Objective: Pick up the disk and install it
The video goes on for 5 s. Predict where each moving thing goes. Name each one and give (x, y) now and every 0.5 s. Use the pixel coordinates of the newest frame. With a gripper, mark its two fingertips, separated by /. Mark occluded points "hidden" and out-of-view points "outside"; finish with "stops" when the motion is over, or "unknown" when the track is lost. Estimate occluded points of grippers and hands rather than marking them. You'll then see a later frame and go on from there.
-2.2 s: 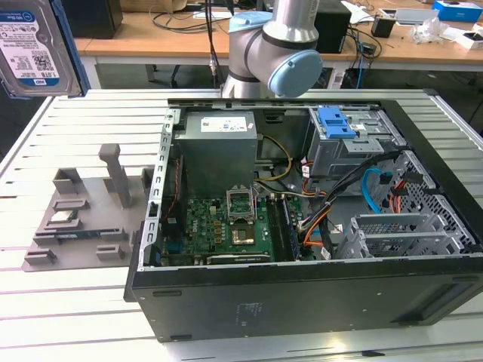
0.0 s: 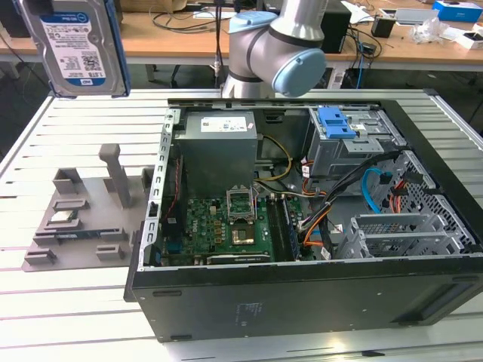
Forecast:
hard disk in blue caddy: (76, 42) (96, 42) (117, 42) (137, 42) (157, 42) (177, 42) (197, 43) (217, 43) (237, 43) (251, 43) (261, 44)
gripper: (49, 7)/(41, 14) (70, 7)/(63, 14) (88, 7)/(82, 14) (109, 7)/(104, 14) (137, 8)/(134, 15) (158, 8)/(156, 15) (179, 8)/(178, 15) (201, 9)/(201, 16) (219, 9)/(220, 16) (233, 10)/(235, 17) (243, 10)/(245, 17)

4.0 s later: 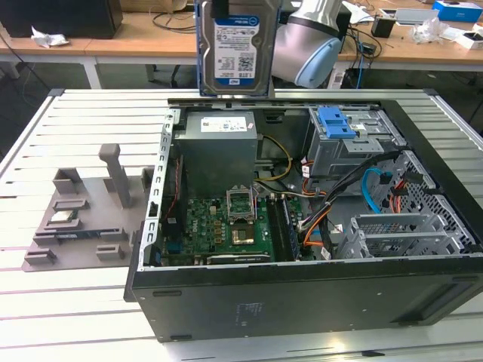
hard disk in blue caddy: (237, 43) (251, 43) (261, 44) (264, 46) (267, 49) (270, 52) (273, 54) (278, 56) (282, 60) (287, 65) (289, 71)
gripper: (219, 9)/(220, 16) (233, 10)/(235, 17) (243, 10)/(245, 17) (245, 13)/(247, 20) (248, 16)/(250, 23) (251, 19)/(253, 26) (254, 21)/(257, 29) (258, 23)/(261, 31) (262, 25)/(265, 33) (267, 31)/(270, 40) (269, 38)/(273, 48)

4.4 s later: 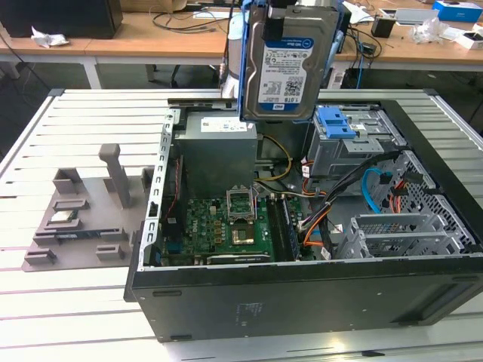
hard disk in blue caddy: (286, 63) (289, 70) (291, 76) (294, 82) (296, 88) (298, 94) (300, 99) (302, 104) (305, 111) (308, 118) (311, 124)
gripper: (266, 29)/(269, 38) (269, 36)/(272, 45) (271, 43)/(275, 54) (273, 48)/(277, 59) (274, 52)/(279, 64) (276, 57)/(280, 69) (277, 61)/(282, 74) (279, 66)/(284, 80) (281, 72)/(286, 86) (283, 79)/(289, 94) (285, 84)/(291, 99)

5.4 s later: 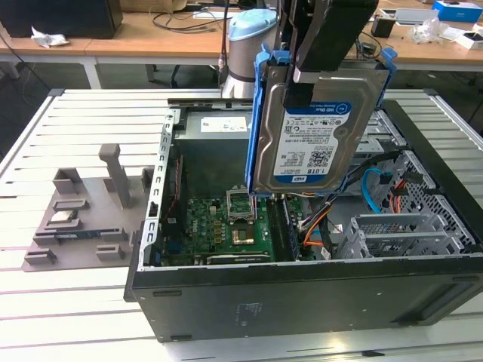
hard disk in blue caddy: (312, 127) (316, 136) (319, 144) (322, 150) (324, 156) (327, 163) (329, 168) (332, 173) (334, 179) (337, 184) (335, 179)
gripper: (286, 88)/(292, 104) (289, 95)/(295, 112) (291, 101)/(298, 120) (293, 108)/(300, 128) (295, 115)/(303, 135) (297, 120)/(305, 141) (300, 128)/(308, 151) (303, 138)/(312, 164) (306, 149)/(316, 176) (304, 141)/(313, 168) (303, 135)/(311, 162)

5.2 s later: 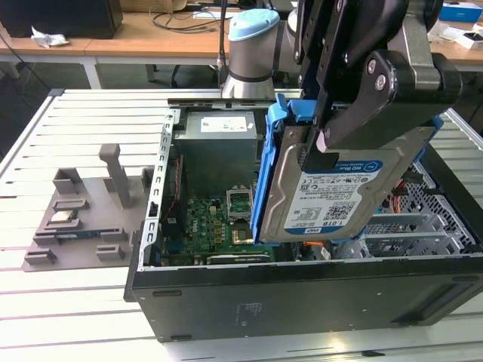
hard disk in blue caddy: (334, 179) (336, 175) (341, 171) (352, 166) (362, 160) (373, 155) (380, 158) (387, 161) (394, 163) (404, 164) (415, 164)
gripper: (303, 135)/(311, 162) (303, 134)/(311, 161) (309, 127)/(318, 153) (319, 122)/(329, 147) (338, 116)/(348, 139) (348, 116)/(359, 138) (358, 118)/(369, 140) (366, 120)/(378, 142) (371, 124)/(383, 146) (383, 127)/(396, 149) (398, 127)/(411, 148)

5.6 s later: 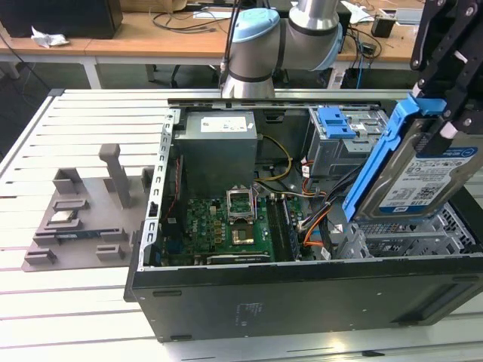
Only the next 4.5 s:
hard disk in blue caddy: (428, 164) (438, 163) (450, 163) (460, 164) (468, 166) (464, 168) (458, 170) (451, 171) stops
gripper: (411, 127)/(425, 148) (421, 128)/(435, 148) (433, 128)/(448, 149) (443, 129)/(458, 150) (452, 131)/(467, 151) (451, 135)/(467, 156) (438, 137)/(453, 157) (430, 139)/(444, 159) stops

